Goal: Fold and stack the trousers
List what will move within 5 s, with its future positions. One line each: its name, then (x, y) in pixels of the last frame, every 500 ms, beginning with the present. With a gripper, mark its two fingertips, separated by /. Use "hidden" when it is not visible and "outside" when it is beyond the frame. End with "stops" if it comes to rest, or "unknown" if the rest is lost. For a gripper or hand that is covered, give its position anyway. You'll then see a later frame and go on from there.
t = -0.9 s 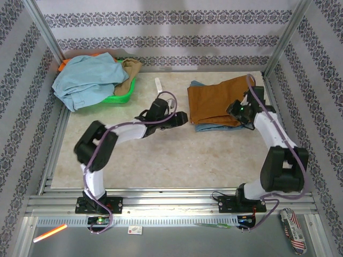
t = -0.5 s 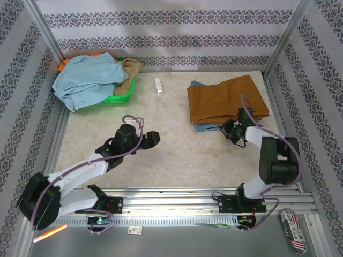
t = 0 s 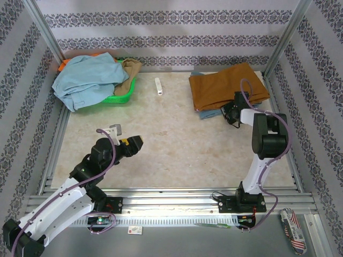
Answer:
folded brown trousers: (228, 89) (228, 81) (228, 81) (228, 80) (229, 80) (229, 80) (230, 80) (236, 81) (241, 81) stops
folded blue jeans: (227, 94) (226, 87) (226, 86) (226, 85) (228, 85) (228, 85) (229, 85) (234, 86) (239, 87) stops
robot's left gripper: (130, 139)/(141, 137) (128, 142)/(140, 139) (128, 140)/(141, 138) (129, 137)/(142, 134) (132, 135)/(145, 133) (131, 135)/(144, 132) (130, 135)/(143, 132) (133, 135)/(145, 131) (131, 130)/(145, 128) (110, 113)/(131, 110) (102, 129)/(122, 131)
robot's right gripper: (223, 112)/(223, 112) (212, 101)/(213, 102) (196, 97)/(197, 98) (198, 91)/(199, 92) (203, 85)/(205, 87) (186, 90)/(188, 93) (198, 84)/(200, 87) (209, 87)/(211, 90) (209, 86)/(212, 90) (194, 91)/(207, 97) (222, 119)/(242, 120)

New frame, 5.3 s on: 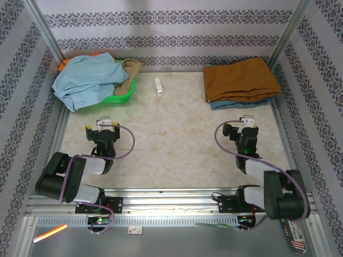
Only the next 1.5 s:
robot's left gripper: (91, 125)/(111, 123) (97, 122)/(116, 121) (99, 118)/(118, 118) (100, 119)/(118, 118)
robot's right gripper: (229, 122)/(248, 125) (224, 116)/(242, 117) stops

